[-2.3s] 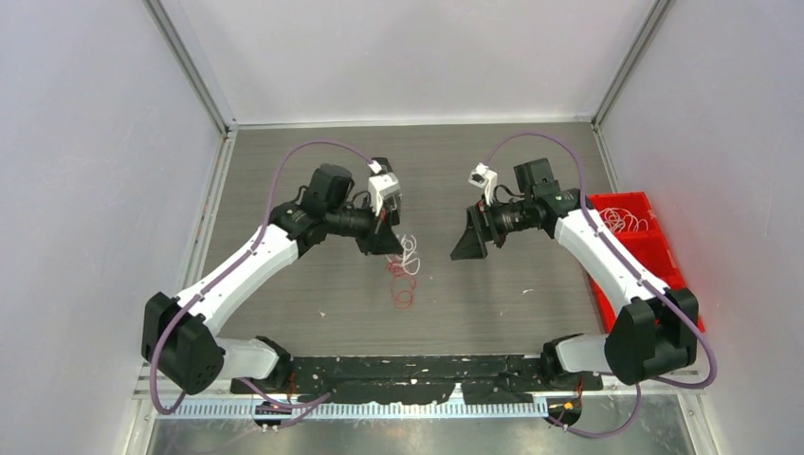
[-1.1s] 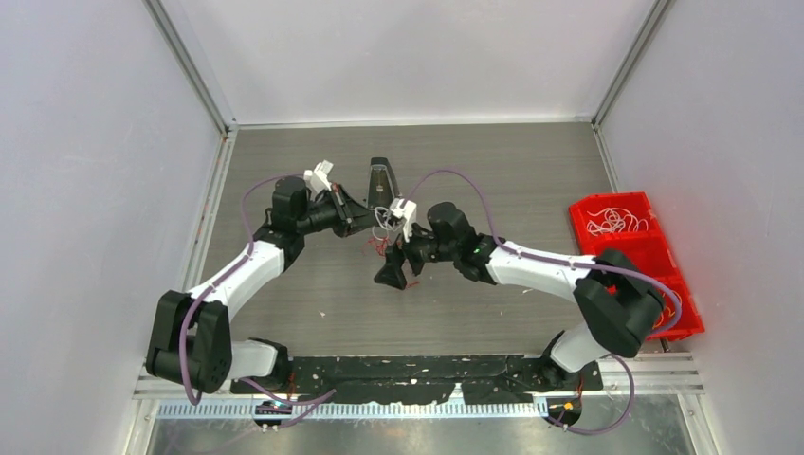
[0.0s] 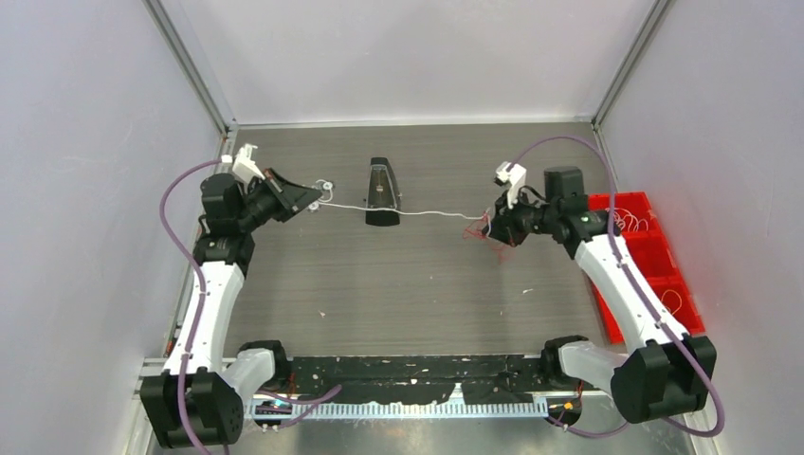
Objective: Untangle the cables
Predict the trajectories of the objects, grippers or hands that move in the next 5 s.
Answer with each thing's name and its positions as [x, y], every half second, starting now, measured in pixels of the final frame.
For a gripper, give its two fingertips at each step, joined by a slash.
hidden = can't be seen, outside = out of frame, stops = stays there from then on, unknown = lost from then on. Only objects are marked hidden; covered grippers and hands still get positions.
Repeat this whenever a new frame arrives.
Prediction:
white cable: [400, 210] [419, 202] [268, 238] [328, 248] [364, 264] [364, 263] [364, 262] [364, 260] [368, 266] [366, 287] [357, 290]
red cable: [487, 235] [531, 216] [572, 193] [595, 185] [635, 209] [633, 244] [632, 260] [632, 260] [632, 260] hidden [632, 260]
robot's left gripper: [318, 191]/[319, 191] [298, 203]/[299, 203] [274, 213]/[274, 213] [325, 230]/[326, 230] [347, 236]/[347, 236] [346, 234]/[346, 234] [345, 230]/[346, 230] [345, 228]/[345, 229] [355, 244]/[356, 244] [348, 282]/[349, 285] [318, 236]/[340, 250]
robot's right gripper: [483, 232]/[483, 231] [538, 203]/[539, 203] [577, 192]/[578, 192] [603, 174]/[604, 174] [635, 215]/[636, 214] [636, 245]/[637, 245] [627, 273]/[627, 272] [627, 271]/[638, 264] [640, 244]/[668, 226] [528, 247]/[546, 223] [433, 259]/[448, 233]

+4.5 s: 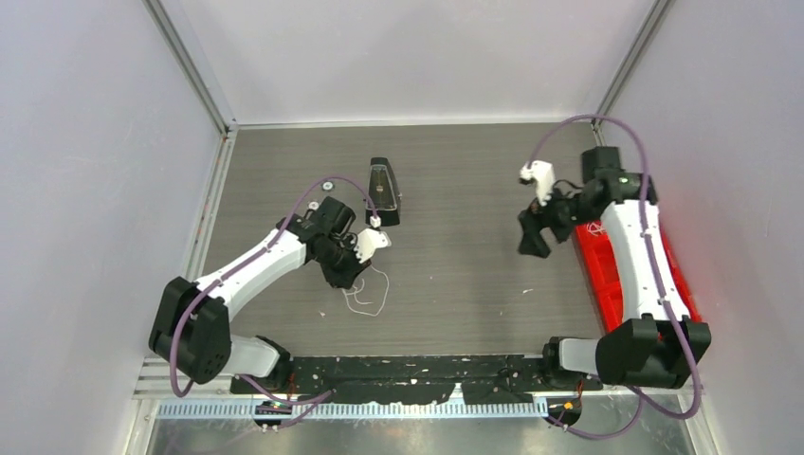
white cable: [366, 289] [356, 290] [356, 290] [356, 290] [353, 290] [350, 288] [370, 276] [408, 254] [417, 255] stops
robot's left gripper: [349, 281]/[350, 285] [314, 232]/[337, 246] [290, 223]/[317, 225] [271, 228]/[302, 225] [224, 221]/[251, 201] [228, 221]/[252, 200] [252, 218]/[275, 208] [284, 219]/[309, 231] stops
robot's right gripper: [521, 249]/[539, 225] [428, 260]/[444, 234] [348, 286]/[369, 259] [318, 285]/[345, 262] [323, 304]/[349, 280] [332, 297]/[346, 284] [365, 272]/[365, 271] [385, 246]/[385, 245] [394, 272]/[398, 258] [404, 266]/[414, 236] [401, 276]/[410, 248]

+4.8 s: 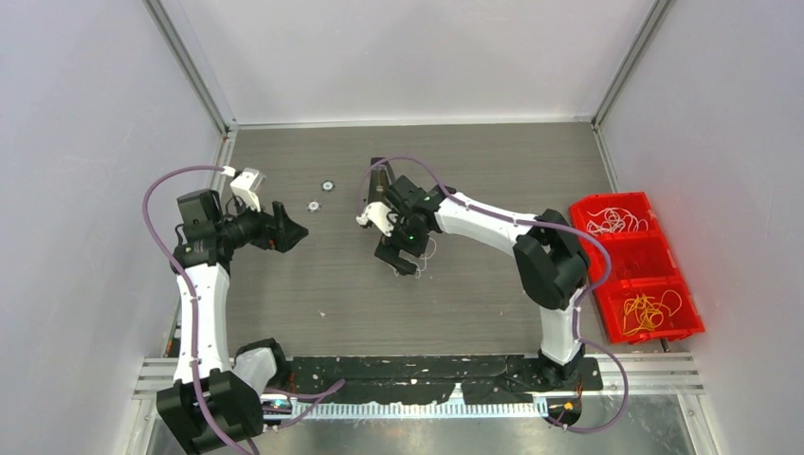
white cable: [416, 256] [413, 258] [411, 261] [410, 272] [413, 280] [418, 283] [425, 293] [461, 264] [496, 234] [557, 221] [598, 218]
robot's left gripper: [281, 221]/[307, 229] [281, 221]/[307, 229] [293, 221]/[316, 235] [346, 231]/[357, 277] [395, 271]/[393, 292] [378, 251]/[380, 284] [405, 267]/[402, 286] [415, 287]/[415, 288] [378, 223]/[394, 270] [374, 232]/[391, 274] [375, 235]/[392, 277]
robot's right gripper: [402, 273]/[412, 245] [399, 268]/[404, 252] [406, 268]/[406, 267] [421, 272]/[421, 271] [415, 282]/[415, 281] [426, 296]/[425, 296] [421, 308]/[420, 307] [419, 248]/[419, 247] [465, 222]/[465, 221] [568, 208]/[568, 208] [596, 216]/[596, 215]

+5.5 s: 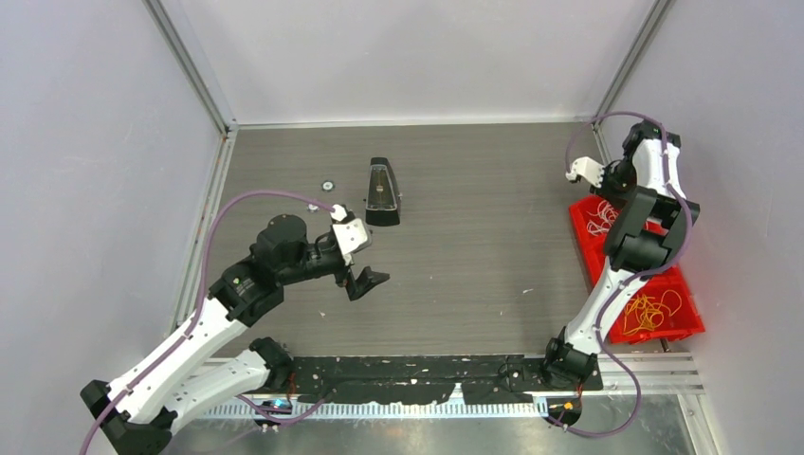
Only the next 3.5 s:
robot's left gripper: [373, 234]/[390, 275] [371, 234]/[388, 275] [364, 231]/[382, 272] [364, 231]/[382, 273] [366, 232]/[383, 273] [366, 231]/[384, 272] [341, 213]/[369, 241] [274, 219]/[309, 221]
robot's right gripper: [615, 208]/[615, 207] [610, 221]/[615, 199] [619, 204]/[629, 184] [638, 213]/[649, 195] [640, 212]/[645, 201] [624, 219]/[626, 214] [607, 204]/[623, 175] [526, 186]/[558, 165]

